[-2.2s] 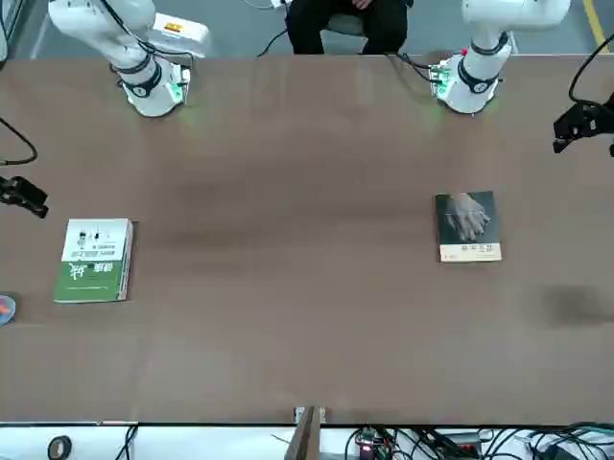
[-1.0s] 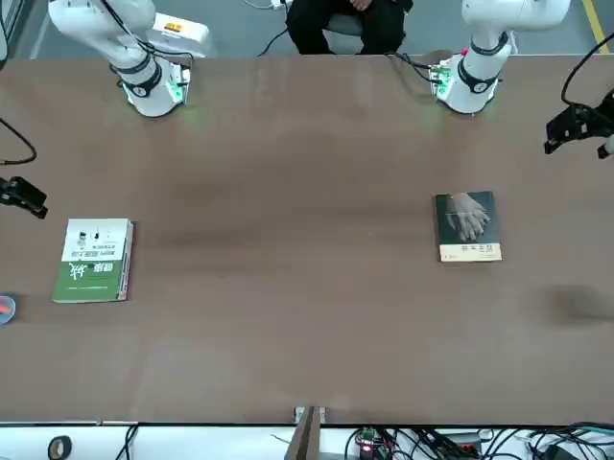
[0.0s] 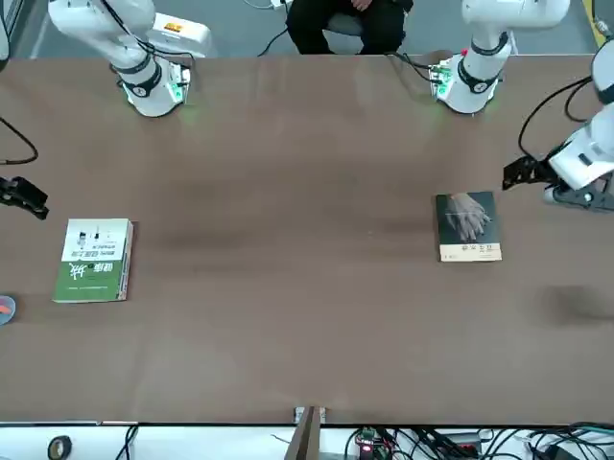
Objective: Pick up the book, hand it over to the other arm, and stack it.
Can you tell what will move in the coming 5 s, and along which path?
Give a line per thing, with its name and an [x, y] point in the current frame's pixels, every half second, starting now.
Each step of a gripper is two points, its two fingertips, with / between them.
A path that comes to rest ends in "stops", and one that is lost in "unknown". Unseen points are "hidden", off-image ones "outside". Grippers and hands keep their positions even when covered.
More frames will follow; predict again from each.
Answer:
right gripper: [504, 189]/[549, 197] [498, 197]/[538, 207] [503, 205]/[536, 217] [504, 213]/[531, 227] [500, 219]/[524, 232] [494, 223]/[517, 236] [488, 225]/[508, 238] [484, 227]/[502, 240] stops

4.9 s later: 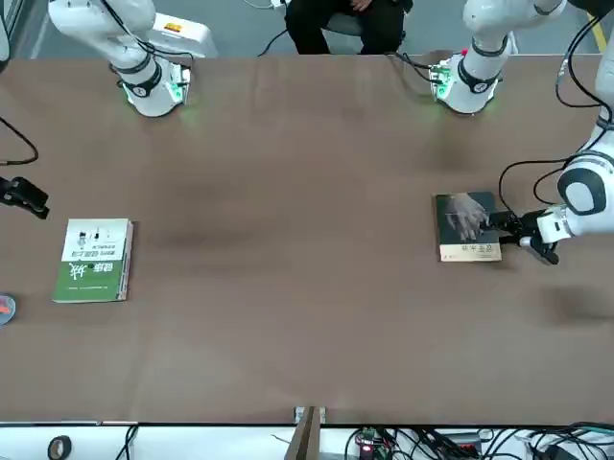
right gripper: [480, 227]/[499, 241] [479, 227]/[499, 241] [478, 227]/[498, 241] [476, 227]/[496, 241] [474, 227]/[493, 240] [471, 228]/[488, 239] [471, 229]/[484, 237] [472, 230]/[481, 235] stops

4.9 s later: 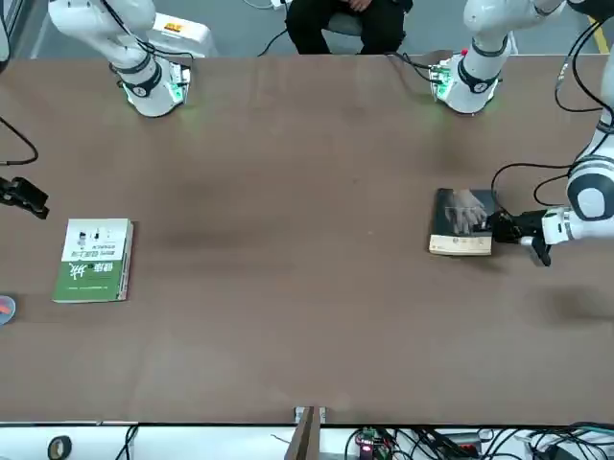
dark book with hands on cover: [462, 222] [463, 221] [460, 218] [446, 217] [420, 218] [377, 210] [330, 205] [288, 202] [262, 205] [240, 202] [224, 198]
left gripper: [45, 218]/[43, 213] [45, 218]/[43, 213] [54, 213]/[51, 209] [68, 203]/[64, 201] [80, 195]/[75, 195] [89, 193]/[83, 193] [93, 191]/[87, 192] [103, 188]/[95, 189] [102, 185]/[86, 193] [98, 190]/[87, 201] [102, 193]/[96, 208]
right gripper: [473, 228]/[479, 232] [474, 226]/[479, 230] [470, 223]/[474, 227] [458, 223]/[460, 227] [434, 225]/[437, 229] [393, 218]/[396, 223] [345, 213]/[348, 218] [302, 211]/[305, 216] [277, 212]/[280, 217] [254, 209]/[257, 214] [236, 203]/[239, 208]

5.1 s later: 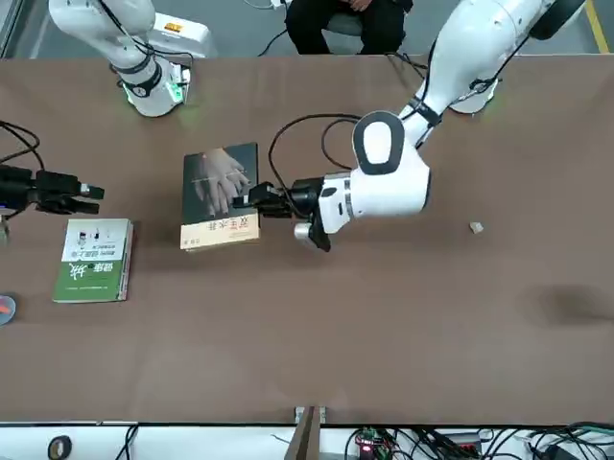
dark book with hands on cover: [221, 197] [211, 196] [205, 194] [201, 192] [197, 190] stops
left gripper: [104, 194]/[99, 209] [104, 198]/[107, 215] [106, 203]/[113, 220] [112, 205]/[123, 222] [125, 207]/[137, 223] [130, 209]/[143, 223] [130, 207]/[146, 219] [136, 203]/[152, 216] [146, 200]/[160, 212] [156, 198]/[164, 210] [173, 199]/[170, 207]
right gripper: [233, 202]/[236, 207] [223, 200]/[226, 205] [217, 198]/[220, 203] [213, 196]/[216, 201] [209, 193]/[212, 198] stops

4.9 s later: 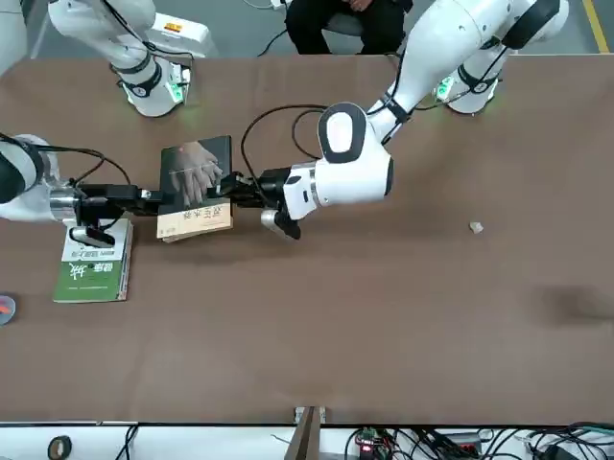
dark book with hands on cover: [195, 189] [195, 188] [193, 187] [192, 185] [170, 180] [136, 180] [112, 185] [99, 191] [89, 194] [78, 200] [73, 214]
left gripper: [173, 199]/[170, 207] [173, 199]/[171, 205] [172, 197]/[170, 202] [170, 196]/[168, 201] [147, 192]/[146, 196] [114, 190]/[113, 195] [90, 195]/[89, 200] [79, 200]/[78, 205] [70, 203]/[70, 208] [59, 208]/[59, 212] [53, 221]/[53, 226]
right gripper: [206, 193]/[209, 197] [206, 193]/[209, 197] [206, 193]/[209, 197] [204, 192]/[211, 198] [202, 192]/[218, 204] [210, 197]/[235, 218] [245, 211]/[279, 233] [307, 225]/[343, 244] [374, 234]/[409, 251] [448, 241]/[487, 258] [497, 244]/[541, 257]

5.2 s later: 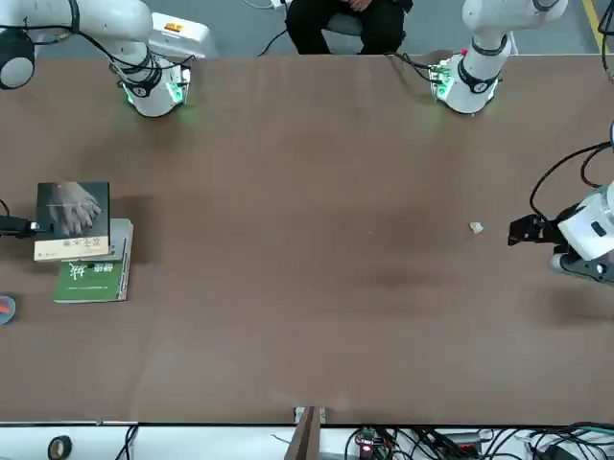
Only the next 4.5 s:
dark book with hands on cover: [73, 221] [65, 231] [62, 241] [65, 244] [68, 248] [72, 251] [76, 253] [78, 257] [81, 260] [85, 261]
left gripper: [53, 228]/[53, 233] [47, 237]/[48, 241] [43, 245]/[44, 249] [46, 249]/[47, 252] [50, 252]/[51, 256] [53, 254]/[54, 258] [58, 256]/[59, 260] [60, 260]/[61, 264] [63, 263]/[64, 267] [68, 264]/[68, 268]
right gripper: [509, 244]/[555, 254] [520, 233]/[566, 242] [526, 223]/[573, 232] [533, 207]/[580, 215] [540, 191]/[588, 198] [544, 181]/[592, 186] [545, 173]/[594, 178] [545, 169]/[595, 172] [545, 164]/[595, 167] [544, 161]/[594, 165]

